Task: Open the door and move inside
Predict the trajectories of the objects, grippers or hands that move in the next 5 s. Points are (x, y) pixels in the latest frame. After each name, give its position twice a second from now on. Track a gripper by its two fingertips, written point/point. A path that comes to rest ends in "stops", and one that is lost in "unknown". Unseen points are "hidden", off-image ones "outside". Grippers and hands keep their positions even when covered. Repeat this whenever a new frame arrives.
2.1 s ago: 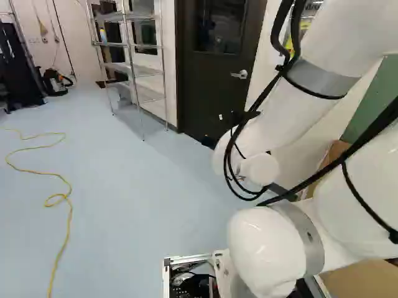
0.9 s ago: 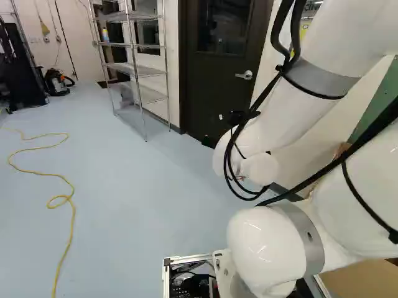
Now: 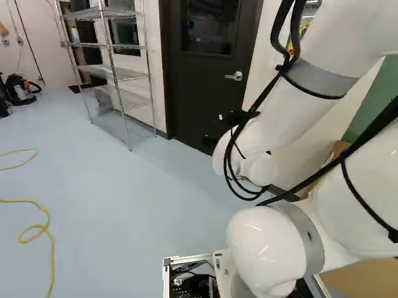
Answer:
dark door with window: (210, 72) (196, 74) (180, 77) (164, 79) (150, 82) (140, 84) (131, 87) (131, 91) (136, 94) (137, 96) (138, 97)

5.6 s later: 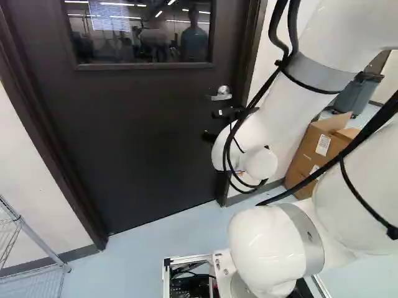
robot's right gripper: (206, 131)/(232, 129) (205, 122)/(232, 121) (205, 113)/(232, 112) (203, 104)/(230, 103) (203, 96)/(231, 93) (199, 88)/(225, 81) (196, 85)/(222, 79) (194, 92)/(218, 86) (193, 99)/(217, 93) (193, 105)/(216, 100) (193, 112)/(216, 106)

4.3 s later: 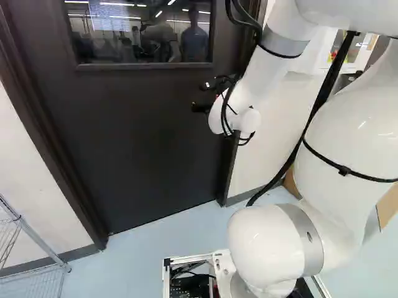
dark door with window: (138, 99) (138, 99) (137, 99) (136, 98) (134, 98) (132, 97) (130, 96) (128, 96) (128, 96) (125, 95) (124, 94)
robot's right gripper: (193, 103)/(216, 97) (193, 109)/(216, 103) (193, 114)/(215, 109) (190, 116)/(210, 110) (186, 115)/(204, 108) (182, 114)/(199, 105) (179, 113)/(195, 103) (177, 113)/(191, 103) (170, 115)/(185, 104) (163, 115)/(178, 104) (163, 112)/(177, 101)

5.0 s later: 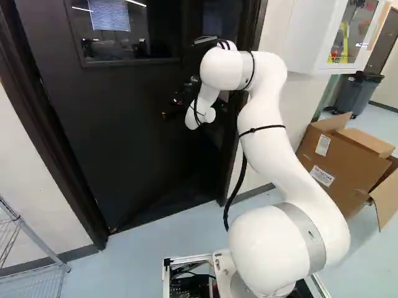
robot's right gripper: (163, 112)/(177, 101) (162, 114)/(176, 103) (165, 115)/(181, 105) (171, 118)/(189, 109) (179, 120)/(198, 113) (188, 123)/(208, 117) (197, 128)/(219, 124) (205, 133)/(228, 131) (209, 138)/(234, 137) (211, 140)/(236, 139) (211, 140)/(236, 139)

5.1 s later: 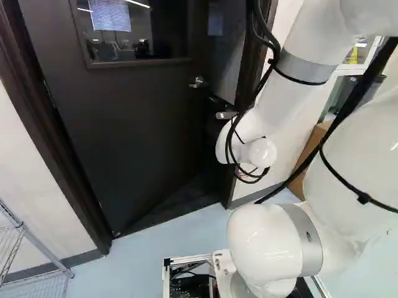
dark door with window: (129, 96) (121, 101) (114, 106) (103, 117) (103, 122) stops
robot's right gripper: (211, 140)/(236, 139) (211, 140)/(236, 139) (211, 140)/(236, 139) (211, 140)/(236, 139) (211, 140)/(236, 139) (210, 140)/(235, 139) (203, 138)/(228, 136) (196, 135)/(220, 133) (188, 132)/(212, 131) (179, 128)/(203, 126) (170, 124)/(195, 122)

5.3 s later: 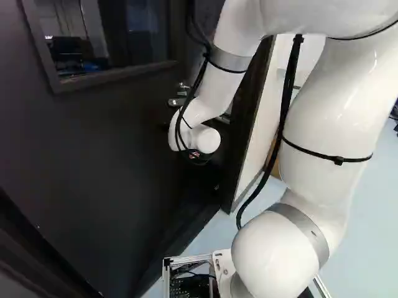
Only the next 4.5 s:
dark door with window: (103, 122) (100, 122) (96, 121) (90, 121) (85, 121) (78, 122) (71, 124) (62, 126) (57, 128) (54, 129)
robot's right gripper: (165, 123)/(190, 120) (155, 122)/(180, 119) (144, 122)/(170, 118) (134, 123)/(160, 118) (122, 125)/(149, 119) (108, 130)/(137, 122) (91, 136)/(123, 125) (80, 140)/(113, 127) (74, 142)/(108, 127) (70, 142)/(104, 128)

